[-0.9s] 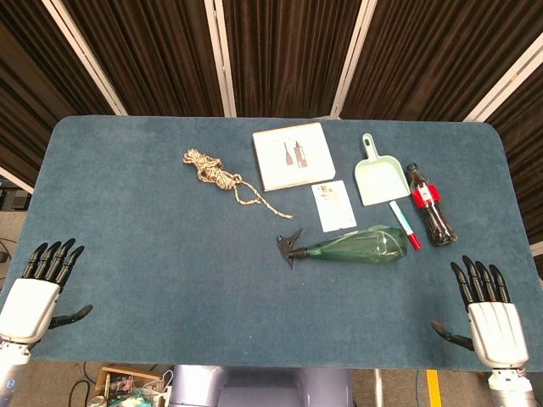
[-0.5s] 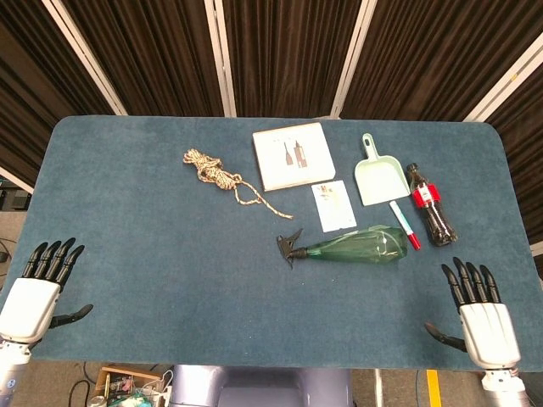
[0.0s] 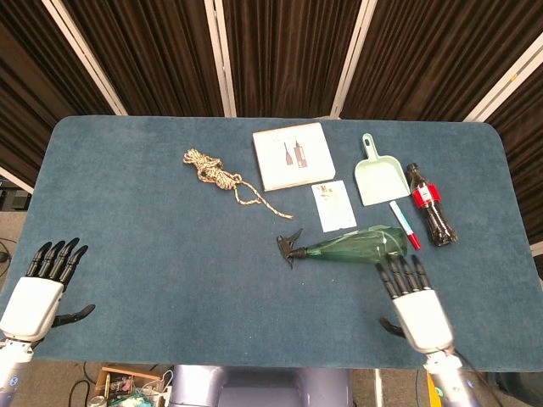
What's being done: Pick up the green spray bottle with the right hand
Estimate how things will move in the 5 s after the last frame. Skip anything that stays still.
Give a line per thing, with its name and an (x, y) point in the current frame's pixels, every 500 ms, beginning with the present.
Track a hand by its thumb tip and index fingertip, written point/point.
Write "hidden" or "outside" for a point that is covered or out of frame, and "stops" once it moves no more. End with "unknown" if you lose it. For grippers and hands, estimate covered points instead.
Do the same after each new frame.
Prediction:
green spray bottle: (350, 247) (350, 247) (350, 247) (350, 244) (339, 239) (332, 229) (357, 226) (367, 236) (369, 244) (375, 244) (379, 247)
left robot hand: (94, 306)/(87, 247) (90, 302)/(81, 243) (90, 298)/(81, 240) (93, 295)/(85, 238) (94, 296)/(86, 238) (96, 299)/(88, 241) stops
right robot hand: (380, 319)/(378, 265) (341, 294)/(331, 252) (339, 273)/(327, 237) (342, 263)/(329, 231) (332, 259)/(322, 225) (327, 248)/(328, 210) (350, 245)/(365, 197) (359, 253)/(377, 211) (361, 259)/(382, 222) (366, 256)/(389, 219) (370, 259)/(395, 226)

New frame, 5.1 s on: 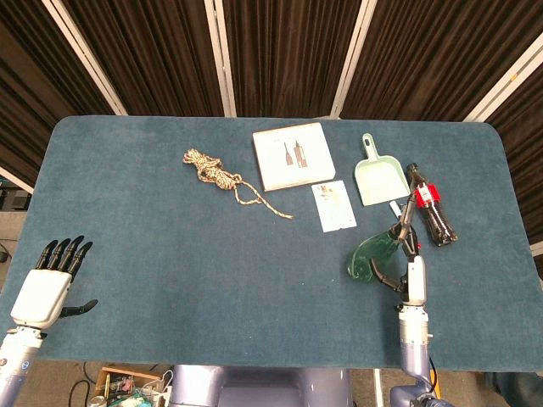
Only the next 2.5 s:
right robot hand: (371, 259)/(395, 227) (373, 267)/(398, 235) (369, 272)/(400, 235) (370, 282)/(405, 232) (390, 276)/(415, 225) (449, 298)/(472, 247)

